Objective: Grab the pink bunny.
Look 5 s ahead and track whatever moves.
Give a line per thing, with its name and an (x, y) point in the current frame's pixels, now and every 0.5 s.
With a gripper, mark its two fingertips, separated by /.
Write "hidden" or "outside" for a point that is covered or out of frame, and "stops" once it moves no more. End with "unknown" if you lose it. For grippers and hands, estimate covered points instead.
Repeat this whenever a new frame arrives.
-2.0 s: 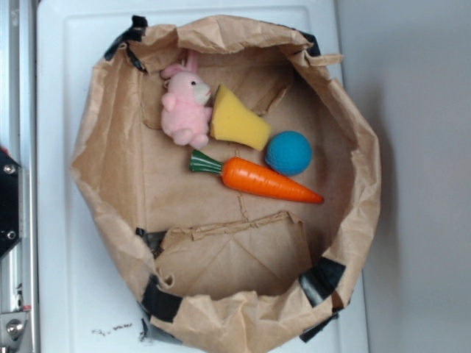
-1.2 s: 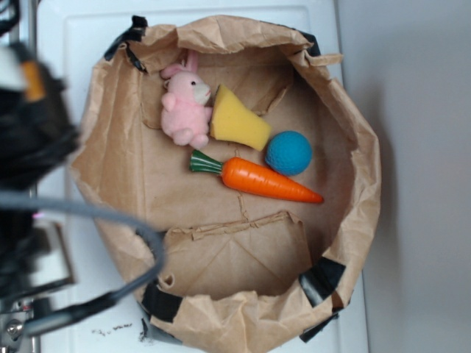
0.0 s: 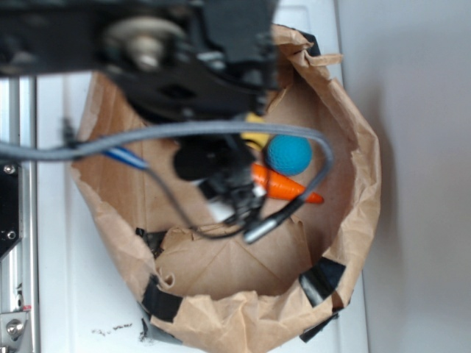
orange toy carrot: (255, 179) (255, 179) (255, 180) (253, 190) (251, 204) (245, 201) (245, 201) (245, 201) (245, 201) (246, 205) (242, 199)
blue ball: (288, 153) (288, 153) (288, 153) (287, 154) (284, 154) (282, 163) stops
black robot gripper: (243, 190)/(232, 74) (256, 175)/(244, 84) (257, 171)/(243, 90) (256, 168)/(242, 95) (254, 166)/(241, 99) (211, 162)/(199, 89) (215, 165)/(202, 85) (236, 165)/(223, 85) (235, 163)/(221, 88) (239, 163)/(225, 96) (230, 152)/(219, 103)

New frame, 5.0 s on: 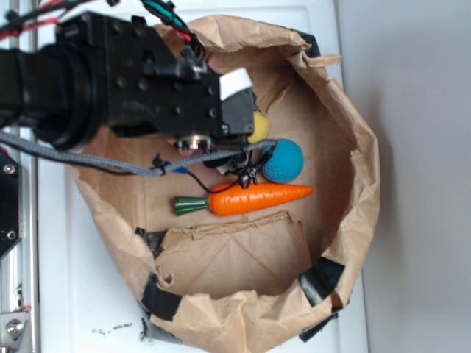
pink plush bunny: (187, 110) (169, 106) (165, 112) (165, 112) (165, 112) (165, 112) (170, 110) (177, 109) (178, 111) (169, 118) (156, 128)
orange toy carrot: (242, 199) (242, 198) (242, 196) (242, 196) (242, 196) (242, 196) (242, 196) (247, 197) (251, 196) (252, 192) (252, 190)
yellow sponge: (238, 118) (214, 133) hidden (214, 135) (214, 135) (214, 135) (214, 135) stops
blue ball: (281, 160) (280, 160) (280, 160) (280, 160) (280, 160) (280, 160) (280, 160) (282, 156) (277, 154) (271, 156) (272, 156)
black robot gripper: (230, 152)/(219, 103) (177, 166)/(164, 90) (225, 171)/(205, 82) (242, 168)/(228, 81) (226, 173)/(211, 91) (206, 174)/(191, 96) (191, 174)/(177, 96) (182, 174)/(166, 103) (175, 174)/(161, 111) (149, 164)/(144, 115) (132, 156)/(132, 118)

